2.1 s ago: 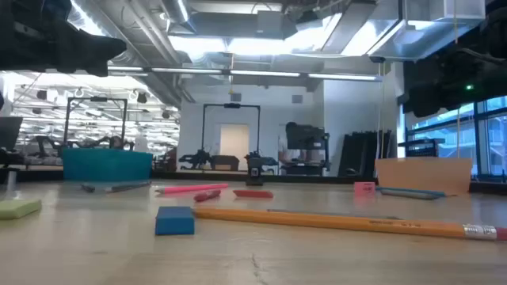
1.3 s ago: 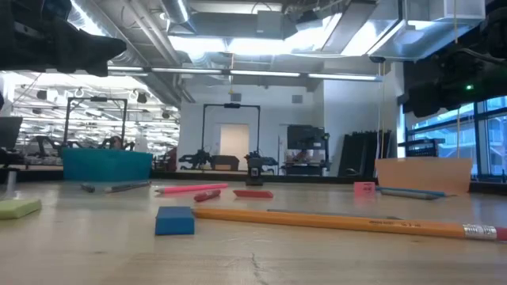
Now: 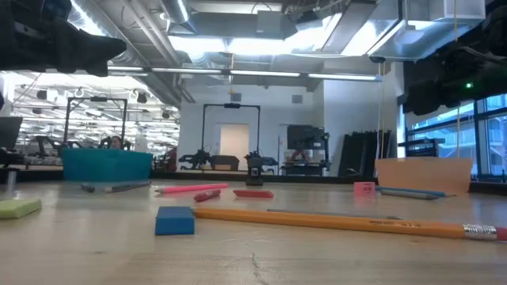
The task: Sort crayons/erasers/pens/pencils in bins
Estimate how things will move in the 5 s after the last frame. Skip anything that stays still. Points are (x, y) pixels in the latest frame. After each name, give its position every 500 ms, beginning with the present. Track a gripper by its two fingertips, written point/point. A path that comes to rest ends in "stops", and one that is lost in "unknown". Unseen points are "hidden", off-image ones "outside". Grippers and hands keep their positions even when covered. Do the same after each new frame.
dark green crayon: (87, 188) (87, 188) (87, 188) (87, 188) (87, 188) (87, 188) (87, 188) (87, 188) (87, 188) (87, 188) (74, 187)
robot's left gripper: (124, 45)/(122, 44) (131, 47)/(130, 46) (133, 40)/(132, 39) (119, 33)/(120, 32) (130, 44)/(131, 44) (143, 62)/(144, 62) (143, 98)/(144, 97) (150, 100)/(151, 99) (142, 140)/(146, 137) (144, 157)/(152, 154) (140, 184)/(151, 183)
robot's right gripper: (409, 97)/(411, 97) (409, 94)/(411, 93) (402, 80)/(403, 81) (403, 61)/(405, 62) (385, 82)/(387, 84) (344, 103)/(354, 107) (325, 113)/(331, 121) (301, 118)/(307, 125) (262, 121)/(271, 125) (253, 141)/(262, 145) (249, 138)/(258, 139)

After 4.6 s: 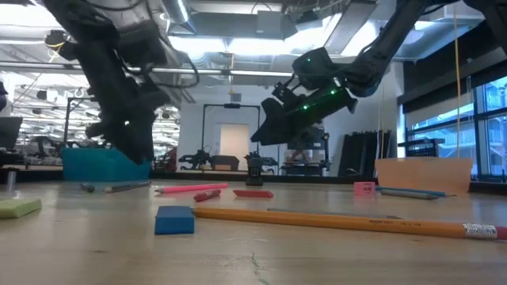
gray pencil: (128, 187) (118, 186) (112, 182) (132, 162) (156, 121) (140, 130) hidden hidden hidden hidden hidden
dark green crayon: (87, 188) (70, 187) (52, 186) (28, 183) (11, 181) stops
pink pencil: (192, 188) (192, 188) (192, 188) (192, 188) (192, 188) (192, 188) (192, 188) (192, 188) (192, 188) (160, 185) (151, 184)
robot's left gripper: (142, 166)/(151, 163) (138, 184)/(149, 184) (144, 185)/(145, 185) (164, 161)/(165, 161) (158, 121)/(159, 121) (124, 139)/(126, 141) (122, 138)/(128, 142) (199, 139)/(205, 139) (204, 174)/(211, 176) (207, 190)/(213, 191) (206, 190)/(209, 191)
robot's right gripper: (250, 140)/(259, 143) (250, 137)/(259, 139) (249, 131)/(256, 133) (248, 129)/(253, 130) (248, 129)/(252, 130) (243, 135)/(247, 136) (244, 136)/(249, 137) (278, 141)/(284, 137) (298, 97)/(307, 100) (303, 94)/(311, 99) (303, 95)/(310, 100)

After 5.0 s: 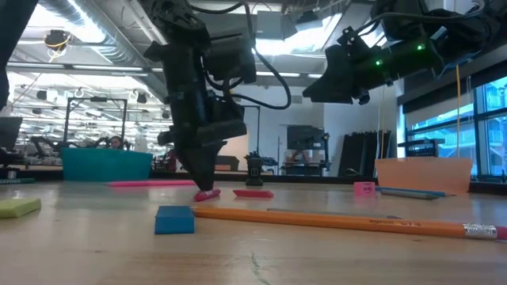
pink pencil: (151, 184) (149, 184) (147, 184) (147, 184) (147, 184) (150, 170) hidden hidden hidden hidden hidden
robot's left gripper: (206, 190)/(209, 191) (177, 151)/(180, 153) (168, 155)/(171, 157) (177, 163)/(183, 165) (178, 183)/(182, 185) (177, 172)/(177, 173) (169, 121)/(170, 121) (129, 138)/(130, 139) (126, 142)/(133, 144) (220, 111)/(225, 110) (311, 140)/(316, 138)
robot's right gripper: (303, 95)/(310, 100) (303, 97)/(311, 101) (303, 97)/(311, 101) (303, 99)/(311, 103) (303, 99)/(310, 103) (303, 99)/(311, 104) (303, 99)/(311, 104) (303, 100)/(311, 103) (304, 100)/(312, 103) (316, 108)/(324, 108) (361, 97)/(364, 102)

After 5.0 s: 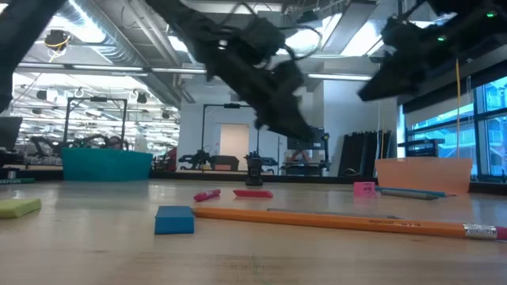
blue pencil: (412, 192) (412, 192) (412, 192) (401, 191) (389, 190) (373, 188) (361, 187) stops
robot's left gripper: (311, 140)/(316, 138) (337, 144)/(341, 144) (339, 142)/(343, 142) (329, 136)/(334, 137) (300, 129)/(305, 132) (299, 123)/(304, 127) (309, 86)/(315, 87) (292, 151)/(296, 152) (319, 138)/(323, 140) (353, 150)/(357, 151) (335, 173)/(338, 173)
robot's right gripper: (361, 97)/(364, 102) (399, 146)/(403, 146) (419, 185)/(422, 183) (400, 197)/(403, 195) (396, 197)/(397, 196) (380, 169)/(380, 169) (366, 129)/(366, 129) (372, 134)/(372, 134) (376, 131)/(376, 131) (351, 84)/(351, 85) (358, 87)/(357, 88)

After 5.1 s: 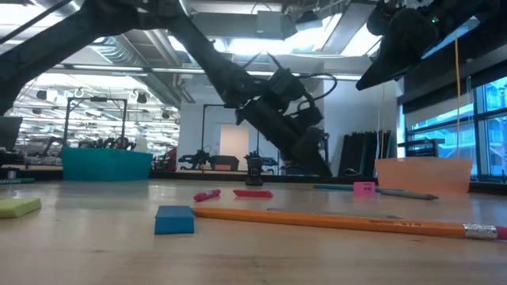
blue pencil: (360, 188) (370, 188) (370, 188) (370, 188) (370, 188) (370, 188) (370, 188) (370, 188) (369, 188) (368, 188) (352, 183)
orange plastic bin: (424, 176) (424, 176) (424, 176) (424, 176) (424, 176) (424, 176) (424, 176) (419, 173) (424, 162) (429, 150) (431, 147)
robot's left gripper: (329, 175)/(332, 175) (321, 189)/(324, 189) (337, 167)/(341, 169) (351, 158)/(356, 157) (340, 170)/(345, 169) (350, 164)/(356, 164) (350, 129)/(358, 128) (354, 98)/(363, 96) (318, 76)/(326, 74) (307, 43)/(315, 42) (281, 103)/(286, 105)
robot's right gripper: (358, 88)/(358, 89) (356, 85)/(356, 86) (361, 97)/(361, 97) (369, 109)/(369, 109) (372, 111)/(372, 112) (384, 133)/(384, 133) (382, 165)/(385, 166) (382, 184)/(386, 183) (384, 193)/(386, 192) (384, 193)/(385, 193) (376, 189)/(376, 189)

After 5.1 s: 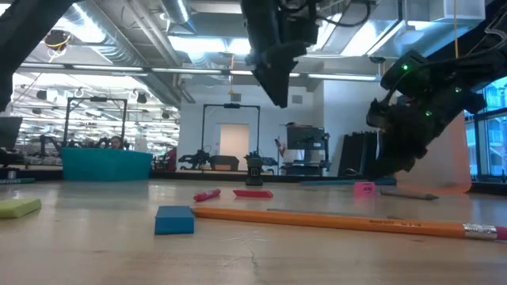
blue pencil: (348, 182) (340, 189) (340, 189) (339, 189) (339, 189) (339, 189) (339, 189) (339, 189) (337, 189) (326, 183) (278, 151)
orange plastic bin: (431, 147) (431, 147) (431, 147) (425, 159) (419, 169) (414, 169) (409, 169) (405, 172) (416, 174) (426, 175) (429, 175)
robot's left gripper: (279, 103)/(284, 105) (290, 65)/(296, 64) (337, 162)/(343, 162) (324, 191)/(328, 192) (318, 191)/(322, 192) (318, 191)/(321, 192) (319, 191)/(323, 191) (319, 191)/(323, 192) (318, 192)/(321, 192) (312, 192)/(312, 192) (290, 140)/(291, 140)
robot's right gripper: (366, 179)/(366, 180) (351, 148)/(351, 149) (372, 102)/(372, 104) (397, 109)/(399, 108) (388, 123)/(390, 122) (390, 125)/(392, 125) (386, 150)/(388, 149) (407, 174)/(407, 174) (371, 144)/(371, 144) (395, 165)/(395, 165) (351, 127)/(351, 127)

